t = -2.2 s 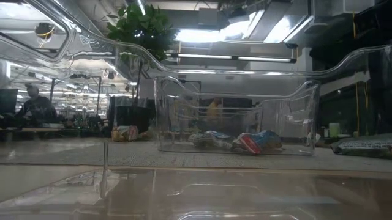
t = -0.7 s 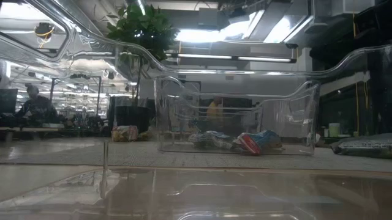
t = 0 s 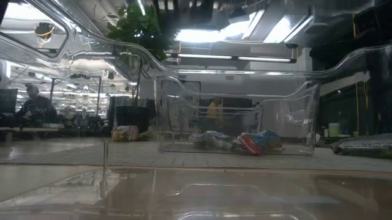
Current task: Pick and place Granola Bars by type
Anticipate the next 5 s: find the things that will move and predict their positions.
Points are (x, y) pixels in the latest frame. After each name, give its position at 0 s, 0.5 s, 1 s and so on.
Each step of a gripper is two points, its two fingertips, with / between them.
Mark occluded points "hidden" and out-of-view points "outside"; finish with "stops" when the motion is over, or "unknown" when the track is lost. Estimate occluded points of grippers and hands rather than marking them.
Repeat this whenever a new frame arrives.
green and purple oatmeal raisin granola bar: hidden (285, 82) (277, 150) (276, 164) stops
clear plastic bin: (224, 131) (213, 131) (204, 131) stops
left gripper: outside (214, 87)/(229, 87) (199, 102)/(211, 102) outside outside (127, 48)/(154, 49) (110, 98)/(123, 101) (111, 110)/(127, 109) (110, 114)/(130, 112) (110, 127)/(131, 125) (114, 133)/(136, 130)

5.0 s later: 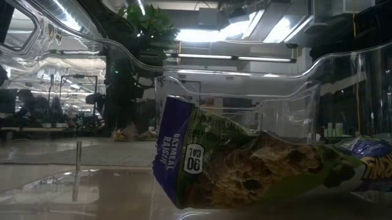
red and blue granola bar: (127, 132) (127, 131) (129, 123) (135, 76) (153, 24) (161, 7) (201, 10) (214, 22) (216, 64) (215, 81) (213, 84)
left gripper: (114, 133)/(136, 130) (117, 131)/(134, 130) (121, 117)/(134, 115) (126, 76)/(135, 72) (142, 32)/(148, 28) (151, 10)/(157, 6) (190, 13)/(195, 11) (208, 28)/(214, 26) (211, 65)/(215, 63) (212, 77)/(215, 75) (209, 81)/(213, 79)

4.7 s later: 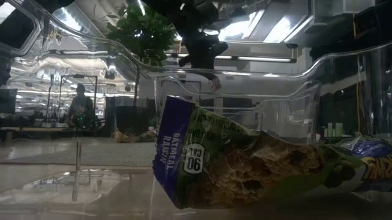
red and blue granola bar: (214, 83) (213, 85) (222, 85) (231, 85) (233, 92) (230, 103) (225, 106) (230, 119) stops
left gripper: (210, 79)/(214, 78) (208, 82)/(213, 80) (217, 81)/(222, 79) (226, 80)/(231, 78) (230, 87)/(236, 85) (231, 98)/(236, 97) (229, 102)/(233, 100) (218, 107)/(224, 106) (187, 77)/(193, 76) (160, 76)/(167, 76) (140, 97)/(150, 96)

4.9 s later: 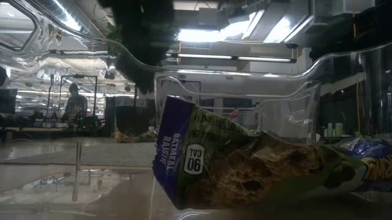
brown granola bar: (136, 136) (136, 136) (136, 136) (136, 136) (137, 136) (147, 119) (160, 78) (175, 45) (194, 43) (210, 57) (216, 80)
left gripper: (143, 94)/(151, 92) (131, 111)/(143, 110) (119, 129)/(135, 127) (117, 137)/(132, 135) (121, 138)/(130, 137) (134, 118)/(139, 116) (149, 78)/(154, 76) (164, 44)/(169, 42) (183, 40)/(188, 38) (202, 57)/(207, 55) (209, 79)/(213, 77)

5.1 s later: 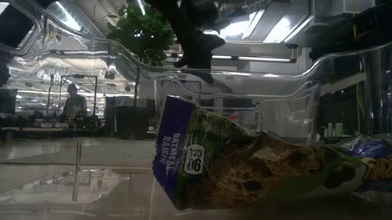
brown granola bar: (216, 85) (213, 106) hidden hidden hidden hidden hidden hidden hidden hidden hidden
left gripper: (208, 84)/(213, 82) (206, 105)/(211, 103) (198, 114)/(212, 112) (193, 59)/(221, 62) (171, 36)/(198, 37) (138, 34)/(156, 28) (109, 34)/(126, 31) (97, 39)/(113, 39) (93, 76)/(102, 76) (86, 97)/(92, 96) (84, 94)/(90, 94)
right gripper: outside outside outside outside outside (315, 28)/(325, 35) (342, 26)/(352, 32) (338, 28)/(349, 32) (330, 17)/(338, 19) (323, 7)/(331, 9) (323, 7)/(331, 9)

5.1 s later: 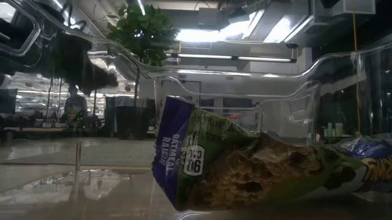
left gripper: (84, 94)/(89, 94) (80, 70)/(86, 71) (78, 67)/(84, 67) (77, 80)/(82, 81) (77, 84)/(82, 84) (77, 79)/(84, 79) stops
right gripper: (323, 7)/(331, 9) (323, 12)/(331, 14) (314, 21)/(329, 22) (300, 32)/(324, 32) (295, 34)/(323, 35) (293, 33)/(321, 36) (295, 62)/(319, 66) (295, 88)/(319, 90) (301, 110)/(327, 110) (312, 131)/(337, 128) (322, 144)/(347, 141)

